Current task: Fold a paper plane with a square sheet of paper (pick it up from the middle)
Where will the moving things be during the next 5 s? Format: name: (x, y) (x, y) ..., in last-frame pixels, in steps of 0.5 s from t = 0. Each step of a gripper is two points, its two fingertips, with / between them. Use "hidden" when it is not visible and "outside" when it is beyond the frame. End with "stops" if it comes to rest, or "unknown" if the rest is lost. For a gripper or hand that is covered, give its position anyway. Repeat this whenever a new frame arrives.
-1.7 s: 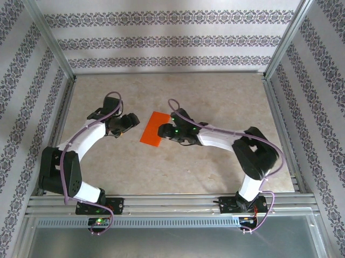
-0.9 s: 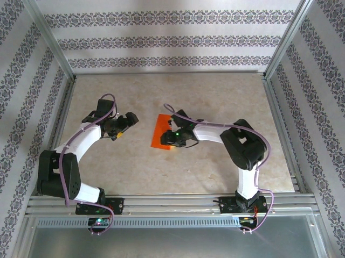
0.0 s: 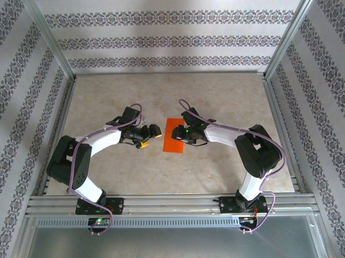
robot's left gripper: (149, 143)/(160, 135) (160, 146)/(166, 142) (162, 148)/(168, 145) (162, 149)/(167, 146) (163, 149)/(169, 147) (164, 145)/(169, 143) (165, 142)/(169, 140) (166, 141)/(167, 141) (167, 137)/(167, 137) stops
robot's right gripper: (174, 137)/(180, 139) (175, 140)/(181, 142) (176, 140)/(181, 142) (175, 140)/(181, 142) (175, 139)/(180, 142) (175, 140)/(180, 142) (175, 140)/(180, 142) (176, 137)/(184, 139) (175, 141)/(184, 136) (168, 149)/(176, 140) (169, 145)/(174, 139)

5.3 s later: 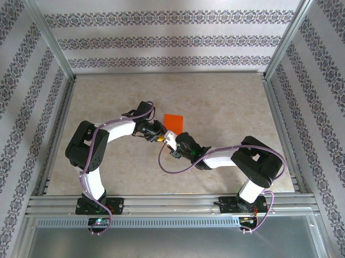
orange paper sheet: (173, 132) (165, 139) (162, 143) stops
robot's left gripper: (165, 137)/(167, 135) (155, 130)/(160, 125) (162, 136)/(164, 135) stops
robot's right gripper: (170, 143)/(171, 141) (165, 152)/(166, 151) (163, 158)/(163, 158) (164, 156)/(164, 156) (168, 152)/(168, 152) stops

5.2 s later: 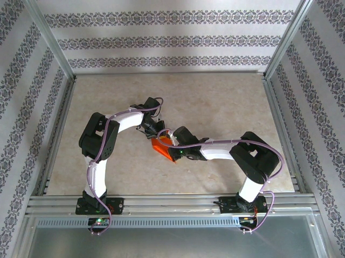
robot's left gripper: (164, 138)/(164, 137) (162, 135)/(164, 134) (155, 142)/(158, 141) (163, 144)/(164, 143) (162, 149)/(164, 147) stops
robot's right gripper: (170, 151)/(170, 151) (170, 151)/(170, 151) (170, 151)/(170, 151) (170, 151)/(171, 151) (170, 150)/(170, 150) (170, 150)/(170, 150) (170, 150)/(172, 149) (171, 143)/(173, 143) (168, 156)/(168, 156) stops

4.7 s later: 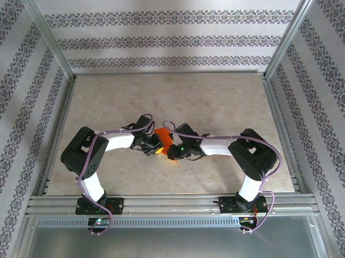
robot's left gripper: (162, 150)/(163, 149) (162, 150)/(163, 149) (162, 150)/(163, 149) (162, 150)/(163, 149) (166, 149)/(168, 148) (164, 149)/(166, 149) (150, 142)/(152, 141) (150, 136)/(152, 135) (161, 147)/(162, 147) stops
robot's right gripper: (169, 156)/(169, 156) (172, 158)/(172, 158) (178, 161)/(178, 161) (171, 157)/(171, 157) (171, 157)/(171, 157) (171, 156)/(171, 156) (171, 155)/(171, 155) (171, 155)/(171, 155) (167, 151)/(168, 151) stops

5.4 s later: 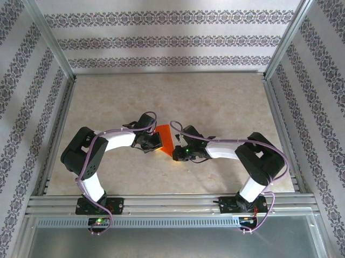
robot's left gripper: (160, 147)/(161, 147) (159, 141)/(164, 139) (148, 146)/(154, 143) (150, 146)/(155, 142) (153, 146)/(158, 142) (155, 146)/(159, 142) (155, 146)/(159, 143) (158, 143)/(160, 141) (159, 143)/(160, 142) (159, 139)/(160, 138) (159, 138)/(159, 138)
robot's right gripper: (174, 158)/(174, 158) (173, 148)/(176, 148) (168, 142)/(170, 142) (164, 143)/(167, 143) (167, 146)/(170, 146) (168, 147)/(171, 147) (169, 147)/(171, 147) (169, 146)/(171, 147) (168, 145)/(172, 145) (169, 139)/(177, 136) (166, 148)/(173, 144)

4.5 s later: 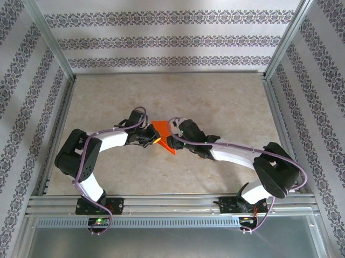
robot's left gripper: (159, 139)/(160, 138) (159, 138)/(159, 138) (159, 139)/(159, 138) (158, 138)/(159, 138) (159, 139)/(159, 138) (159, 139)/(159, 138) (156, 141)/(160, 137) (148, 136)/(153, 131) (151, 138)/(156, 133) (157, 140)/(159, 137) (159, 140)/(161, 139)
robot's right gripper: (169, 139)/(177, 136) (166, 148)/(173, 144) (166, 148)/(171, 145) (168, 148)/(171, 147) (168, 149)/(172, 147) (169, 147)/(173, 145) (171, 147)/(173, 146) (169, 150)/(170, 149) stops

